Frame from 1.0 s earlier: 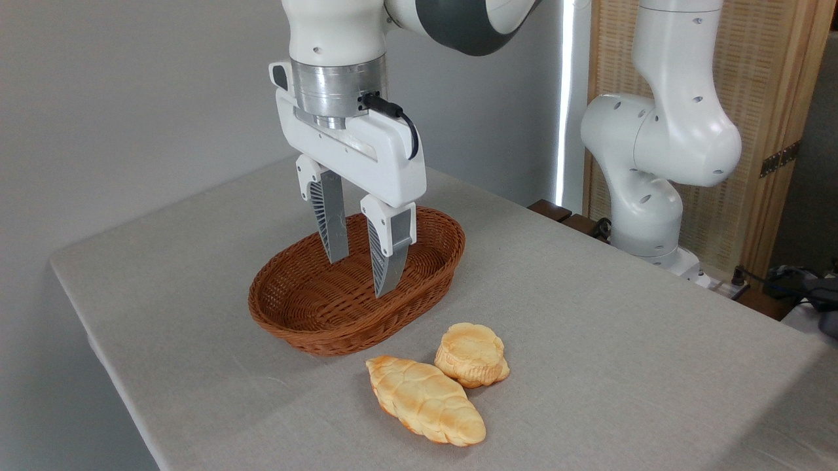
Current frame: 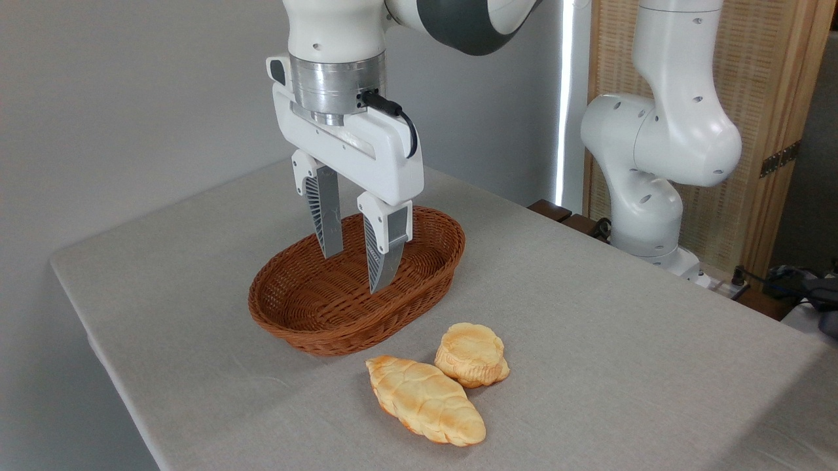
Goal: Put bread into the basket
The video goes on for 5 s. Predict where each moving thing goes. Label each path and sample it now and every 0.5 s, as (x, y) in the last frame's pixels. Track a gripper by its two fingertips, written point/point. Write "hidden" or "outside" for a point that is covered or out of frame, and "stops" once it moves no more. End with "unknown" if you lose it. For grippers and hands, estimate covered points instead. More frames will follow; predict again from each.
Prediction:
round bread roll: (471, 356) (471, 356) (471, 356) (471, 356) (471, 356) (472, 356) (472, 357) (462, 348) (434, 324) (403, 299) (360, 270)
robot gripper: (333, 255)/(380, 290) (368, 272)/(412, 312) (404, 289)/(445, 333) (433, 305)/(471, 353) (437, 318)/(470, 364) (445, 328)/(477, 371) (455, 337)/(487, 377) (450, 333)/(481, 369) (424, 307)/(451, 341) (394, 281)/(419, 312) (350, 255)/(376, 281)

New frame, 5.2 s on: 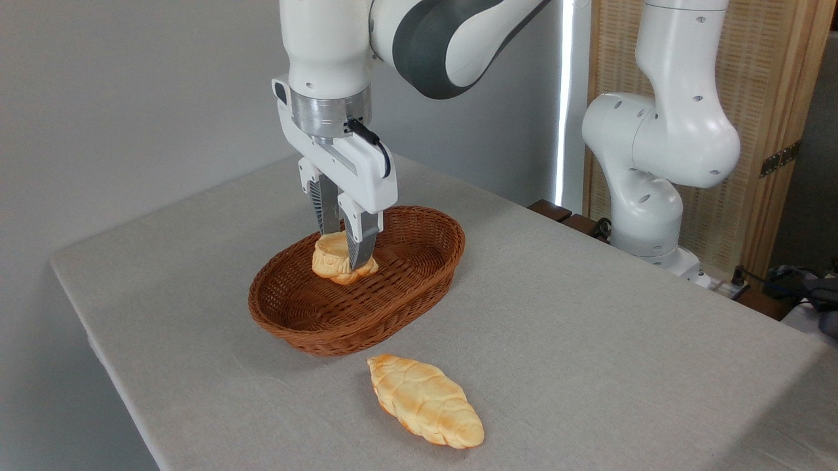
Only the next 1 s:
round bread roll: (343, 258) (350, 281) (354, 296)
robot gripper: (333, 245)/(359, 268) (319, 242)/(351, 271) (310, 241)/(346, 272)

